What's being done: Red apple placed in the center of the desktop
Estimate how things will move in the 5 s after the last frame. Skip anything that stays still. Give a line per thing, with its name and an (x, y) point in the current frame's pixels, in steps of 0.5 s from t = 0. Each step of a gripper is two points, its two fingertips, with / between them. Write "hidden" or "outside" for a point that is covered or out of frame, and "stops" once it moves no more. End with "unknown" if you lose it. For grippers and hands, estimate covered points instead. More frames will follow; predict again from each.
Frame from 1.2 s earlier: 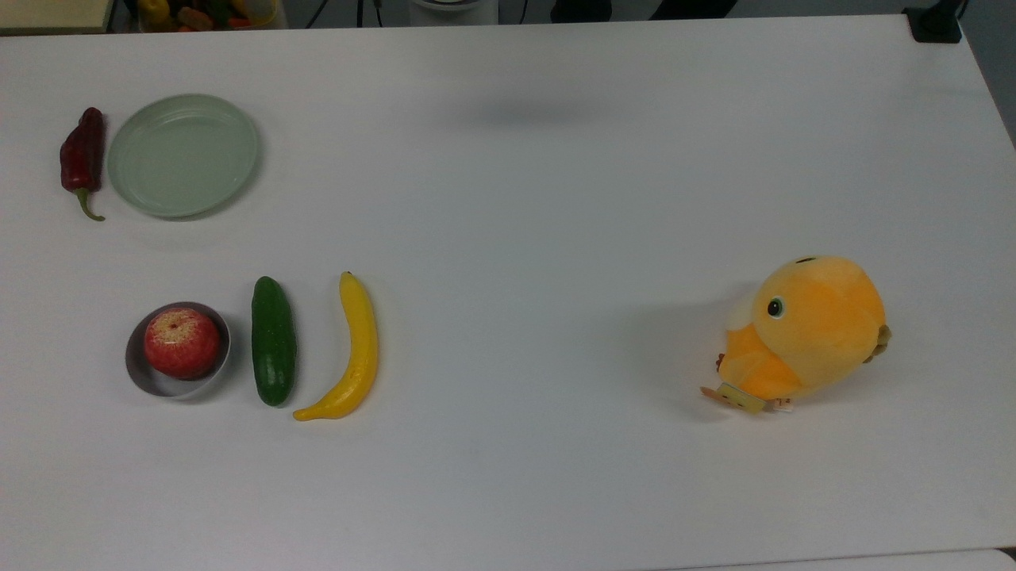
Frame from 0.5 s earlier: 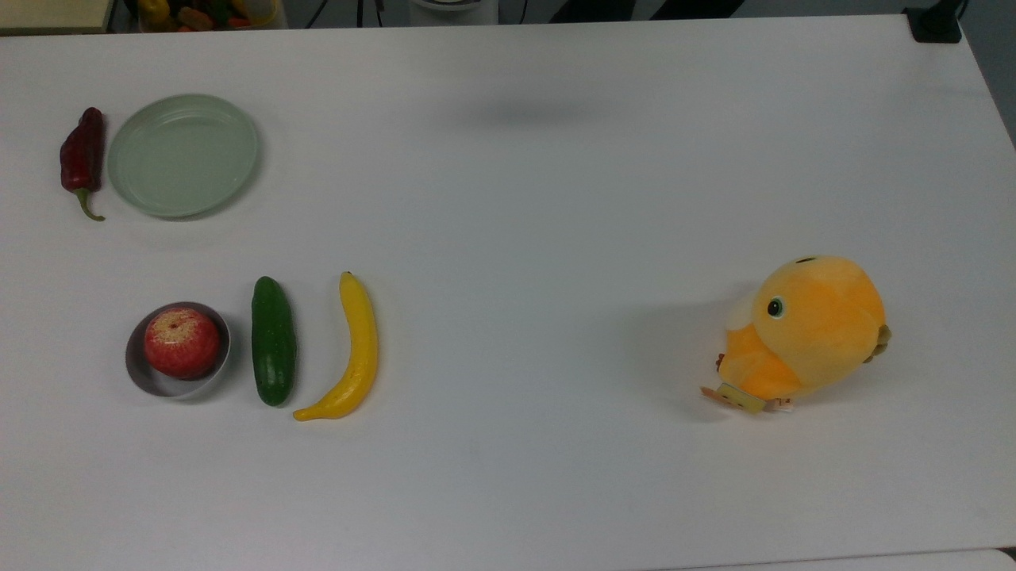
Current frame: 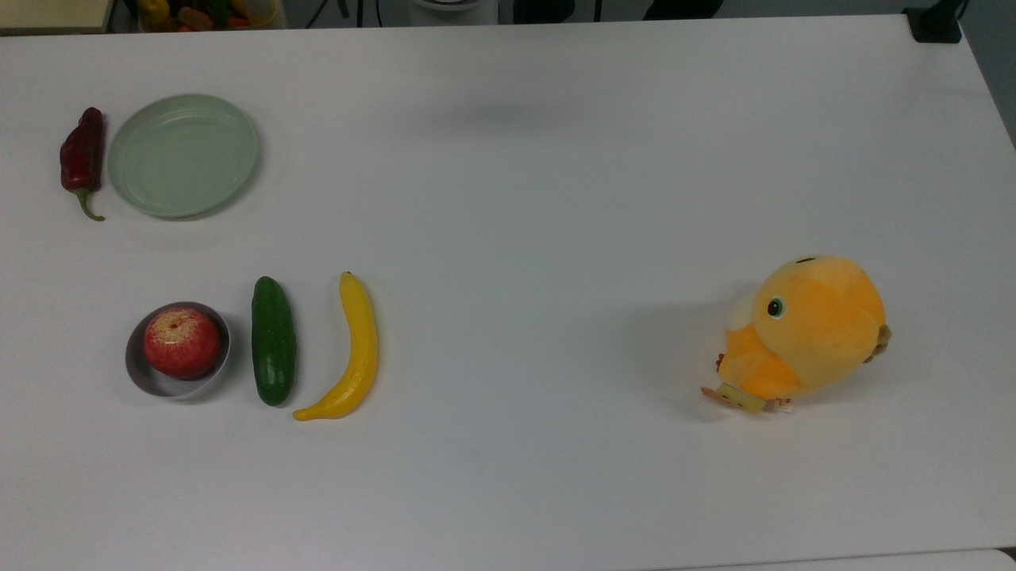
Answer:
red apple: (181, 343) (181, 343) (181, 343) (181, 343) (181, 343) (180, 343) (179, 344) (153, 323) (199, 240) (310, 141) (387, 126)
gripper: (348, 12)/outside (244, 135)/(335, 129) (169, 242)/(259, 247) (144, 306)/(227, 316) (124, 330)/(203, 342) (137, 342)/(203, 351) (143, 346)/(199, 353) (114, 332)/(176, 341) (140, 244)/(206, 252) (274, 141)/(333, 139) (370, 130)/(421, 125)

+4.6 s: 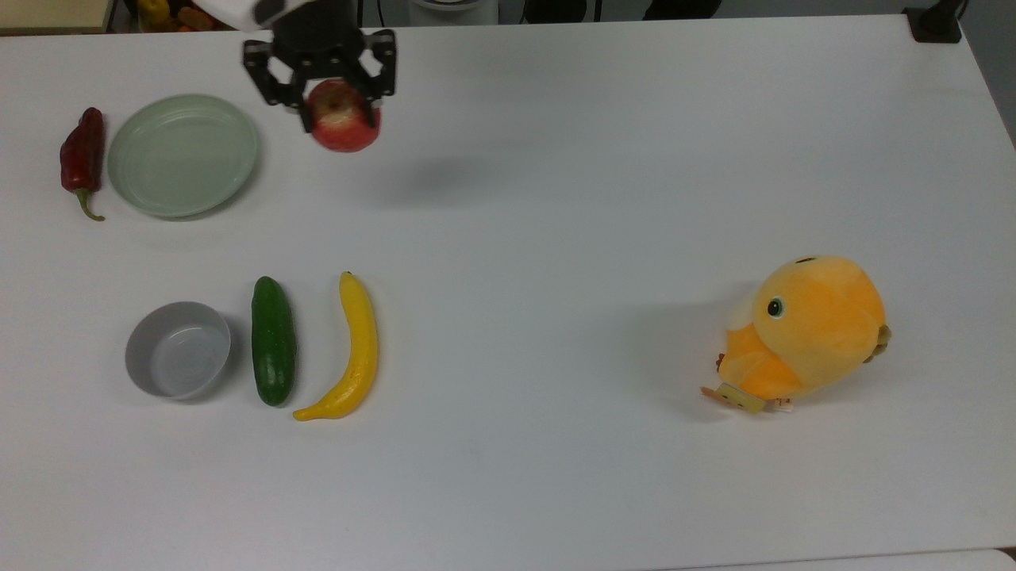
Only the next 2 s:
red apple: (343, 116) (405, 131) (440, 170) (446, 177) (449, 163)
gripper: (310, 127)/(367, 123) (383, 138)/(433, 134) (416, 180)/(462, 179) (419, 186)/(470, 185) (418, 143)/(490, 150)

